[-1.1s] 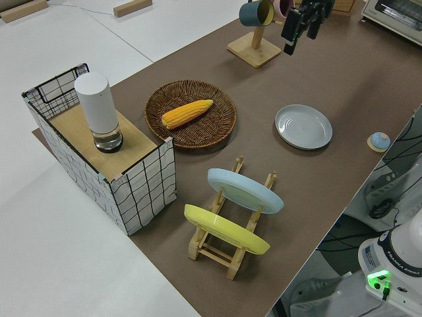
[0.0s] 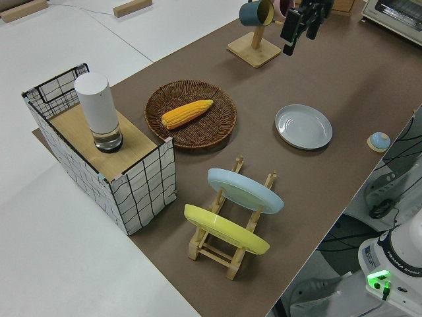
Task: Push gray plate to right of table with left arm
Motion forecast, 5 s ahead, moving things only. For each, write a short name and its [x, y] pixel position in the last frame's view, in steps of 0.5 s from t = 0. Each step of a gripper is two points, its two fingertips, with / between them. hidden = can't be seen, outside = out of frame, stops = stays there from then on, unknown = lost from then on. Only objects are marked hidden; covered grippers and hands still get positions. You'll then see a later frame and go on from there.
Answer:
gray plate: [304, 127] [304, 127] [304, 127] [304, 127] [304, 127] [304, 127] [305, 125] [313, 118] [325, 107] [337, 96] [347, 87]
robot gripper: [288, 54]/[310, 38] [288, 88]/[308, 72] [287, 112]/[306, 95] [286, 130]/[305, 113] [286, 149]/[304, 131] [288, 150]/[302, 134] [292, 145]/[298, 138] [302, 136]/[305, 133] [316, 125]/[320, 122] [331, 114]/[334, 110] [342, 105]/[345, 102]

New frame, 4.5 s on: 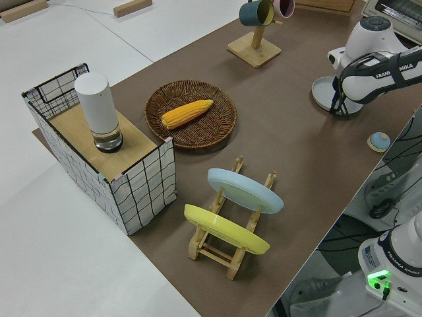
gray plate: [338, 95] [347, 87] [357, 78] [364, 72] [366, 69] stops
robot gripper: [332, 113]/[335, 110] [343, 104]/[346, 101] [353, 95]/[356, 92] [361, 88]/[364, 86] [362, 86]/[366, 83] [361, 84]/[366, 78] [353, 81]/[361, 71] [345, 78]/[356, 64] [318, 82]/[332, 66] [289, 86]/[307, 69] [289, 73]/[308, 57]

